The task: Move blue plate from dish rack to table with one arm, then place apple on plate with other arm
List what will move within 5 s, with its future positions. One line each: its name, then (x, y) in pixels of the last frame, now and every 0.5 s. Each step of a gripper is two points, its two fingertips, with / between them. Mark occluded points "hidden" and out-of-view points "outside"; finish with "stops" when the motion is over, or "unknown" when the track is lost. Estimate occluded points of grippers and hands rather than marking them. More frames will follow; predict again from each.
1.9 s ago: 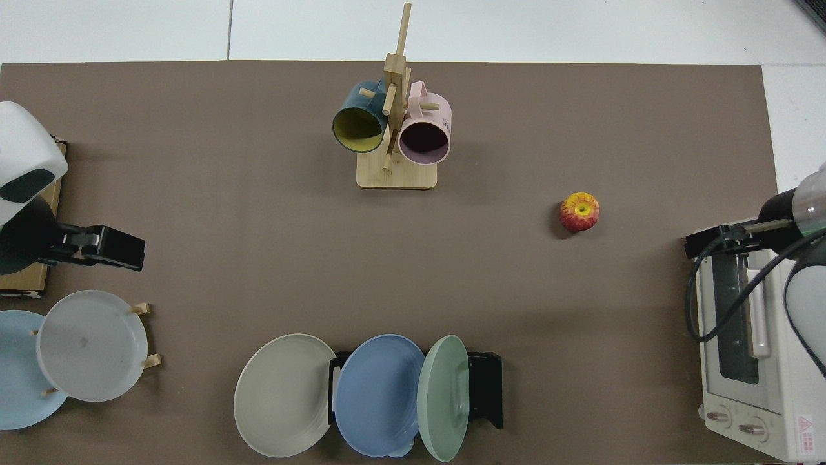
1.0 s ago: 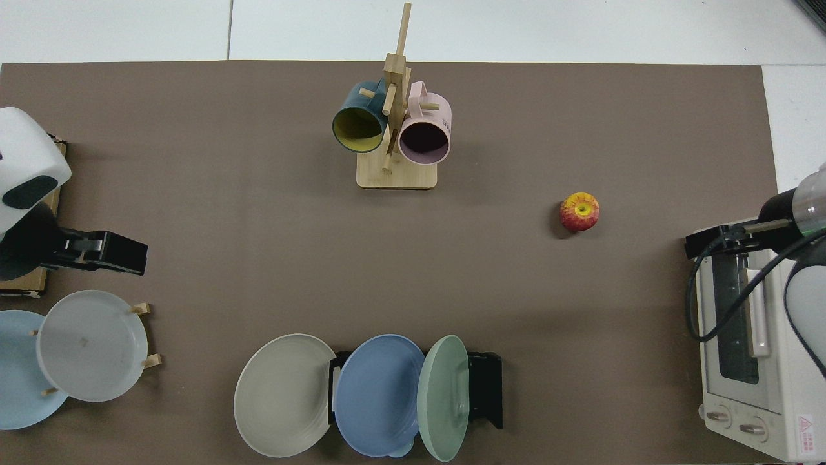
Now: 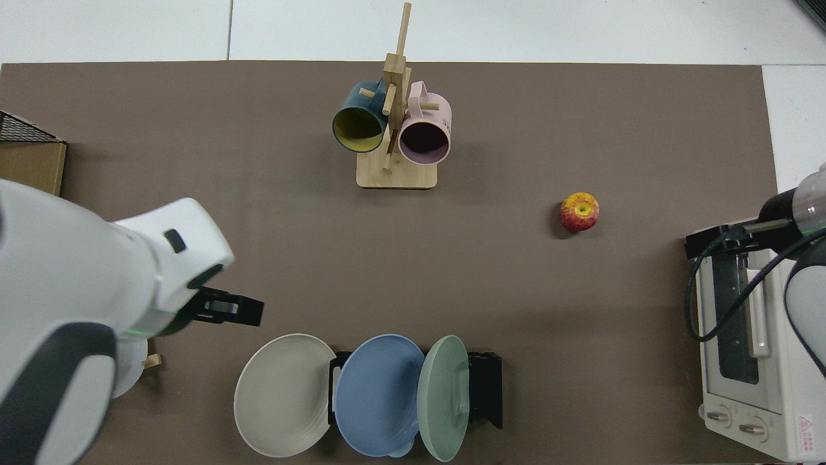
blue plate: (382, 395) (382, 395) (382, 395) (377, 391) (351, 370) (328, 296) (357, 267) (377, 267) stops
red and yellow apple: (580, 212) (580, 212) (580, 212) (580, 212) (580, 212) (578, 211) (585, 195) hidden (552, 222) hidden hidden
robot's left gripper: (330, 347)/(270, 338) (370, 387)/(320, 377) (362, 392)/(347, 389) (341, 397)/(335, 396) (285, 307)/(279, 307) (295, 269)/(291, 269) (320, 261)/(316, 261) (339, 260)/(329, 260) (328, 256)/(311, 255) (260, 267)/(228, 263) (230, 265)/(159, 255)
robot's right gripper: (760, 245)/(696, 252) (734, 220)/(672, 229) (653, 200)/(603, 209) (597, 203)/(553, 210) (606, 206)/(565, 218) (593, 210)/(560, 222) (604, 195)/(571, 205) (579, 215)/(540, 221) (572, 225)/(532, 229) (452, 256)/(415, 250) (401, 283)/(367, 272)

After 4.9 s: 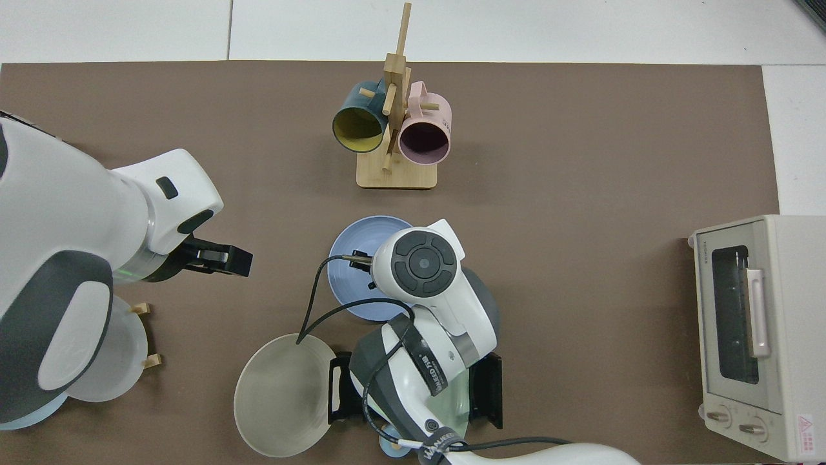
robot's left gripper: (235, 267)/(166, 257) (218, 236)/(146, 227) (218, 249)/(147, 239) (208, 259)/(134, 249) (207, 259)/(133, 249) (205, 260)/(129, 249) (201, 260)/(125, 249) (191, 257)/(115, 248) (191, 257)/(116, 248) (191, 244)/(115, 236) (190, 240)/(114, 232)
robot's right gripper: (402, 281)/(368, 271) (403, 283)/(370, 271) (405, 291)/(368, 276) (419, 270)/(375, 250) (551, 228)/(498, 216) (691, 204)/(636, 205) (768, 210)/(708, 219) (772, 215)/(709, 219) (758, 213)/(695, 218) (745, 200)/(682, 208) (746, 201)/(683, 208)

